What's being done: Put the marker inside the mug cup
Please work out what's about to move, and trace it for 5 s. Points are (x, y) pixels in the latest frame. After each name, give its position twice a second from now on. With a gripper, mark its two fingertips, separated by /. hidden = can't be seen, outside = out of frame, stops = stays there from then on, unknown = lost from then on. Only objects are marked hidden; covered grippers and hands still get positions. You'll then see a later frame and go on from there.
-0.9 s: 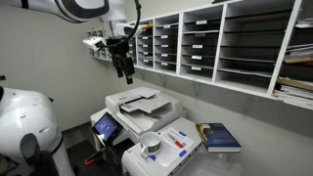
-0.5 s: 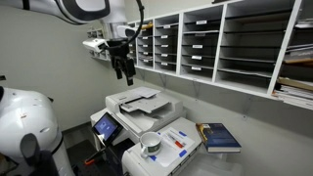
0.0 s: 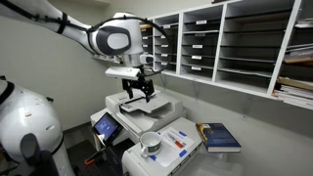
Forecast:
marker with red cap: (175, 141) (175, 141) (175, 141) (175, 141) (175, 141) (175, 141) (175, 141) (175, 141) (175, 141) (173, 139) (162, 132)
gripper: (147, 100)/(132, 97) (164, 114)/(148, 114) (175, 120)/(160, 120) (173, 122)/(157, 122) (175, 129)/(161, 131) (178, 130)/(166, 133) (177, 133)/(166, 136) (177, 135)/(168, 139) (175, 138)/(171, 139) (174, 136)/(171, 137) (165, 123)/(163, 124)

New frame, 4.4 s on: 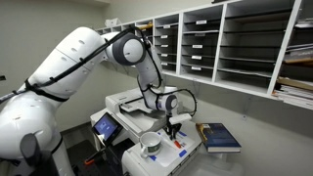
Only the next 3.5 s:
marker with red cap: (175, 141) (164, 134) (154, 127) (147, 124) (146, 130) (148, 137) (149, 140) (149, 140)
gripper: (174, 138)/(171, 139) (168, 125)/(166, 126) (155, 116)/(152, 117) (144, 119)/(142, 119) (144, 126)/(143, 126) (148, 131)/(146, 131) (154, 131)/(147, 133) (160, 126)/(150, 128)

